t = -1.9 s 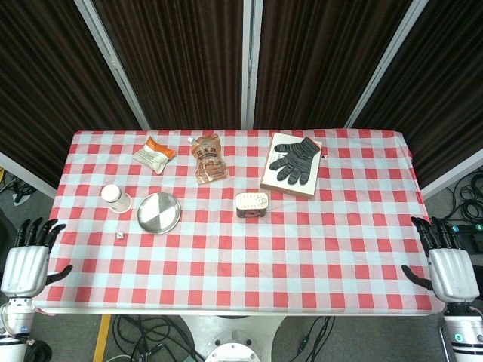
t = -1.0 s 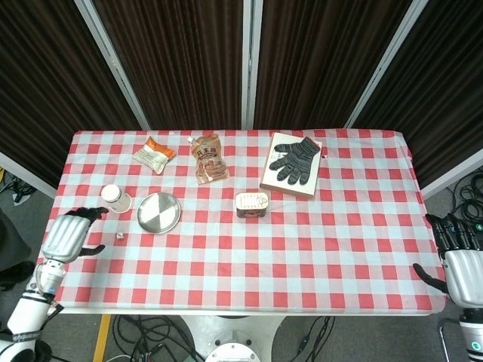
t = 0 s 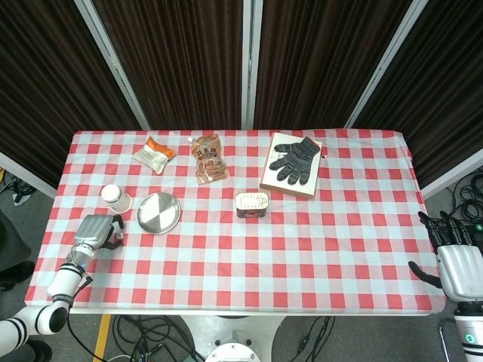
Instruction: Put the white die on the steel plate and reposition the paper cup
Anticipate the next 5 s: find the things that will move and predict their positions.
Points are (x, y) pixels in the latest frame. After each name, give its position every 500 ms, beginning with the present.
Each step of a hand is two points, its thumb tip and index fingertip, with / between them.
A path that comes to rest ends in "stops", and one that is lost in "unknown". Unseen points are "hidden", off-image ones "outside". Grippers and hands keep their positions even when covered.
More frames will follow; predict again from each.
white die: (120, 235) (121, 237) (146, 224) (165, 209) (168, 207) (168, 207) (168, 207) (168, 207) hidden hidden hidden
white paper cup: (116, 199) (116, 199) (116, 199) (116, 199) (116, 199) (116, 199) (117, 198) (145, 196) (164, 204) (155, 207) (157, 209)
left robot hand: (121, 242)/(122, 229) (121, 242)/(121, 232) (144, 229)/(145, 218) (150, 223)/(153, 198) (115, 213)/(108, 184) (116, 209)/(106, 184) (120, 203)/(111, 185) (147, 201)/(141, 181) (167, 210)/(164, 189) (158, 212)/(155, 192) (162, 217)/(158, 197)
right robot hand: (409, 262)/(419, 212) (411, 263)/(420, 213) (414, 265)/(425, 215) (416, 264)/(428, 214) (418, 264)/(430, 215) (416, 263)/(428, 214) (415, 263)/(427, 214) stops

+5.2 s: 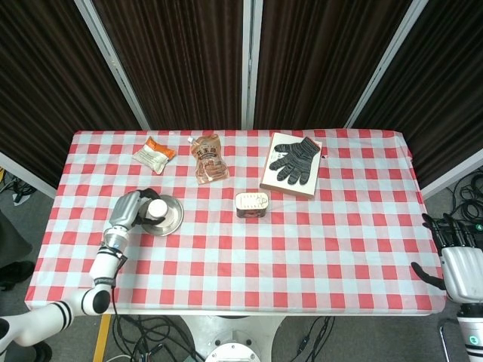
white paper cup: (158, 210) (161, 211) (152, 208) (147, 205) (153, 208) (157, 211) (152, 209) (140, 200) (125, 190) stops
round steel plate: (162, 215) (163, 215) (156, 211) (155, 208) (160, 212) (160, 215) (155, 213) stops
left robot hand: (164, 219)/(159, 198) (168, 221)/(164, 200) (156, 214)/(150, 194) (150, 210)/(144, 190) (155, 213)/(151, 194) (161, 219)/(158, 200) (156, 215)/(151, 196) (143, 204)/(136, 186) (128, 195)/(121, 176) (118, 195)/(104, 158) (75, 241)/(66, 202)
right robot hand: (411, 263)/(423, 214) (410, 264)/(421, 215) (409, 264)/(419, 215) (409, 263)/(419, 214) (409, 264)/(420, 215) (410, 264)/(421, 215) (411, 265)/(421, 216) (411, 265)/(422, 216) (412, 265)/(423, 216) (418, 266)/(430, 217) (419, 272)/(435, 225)

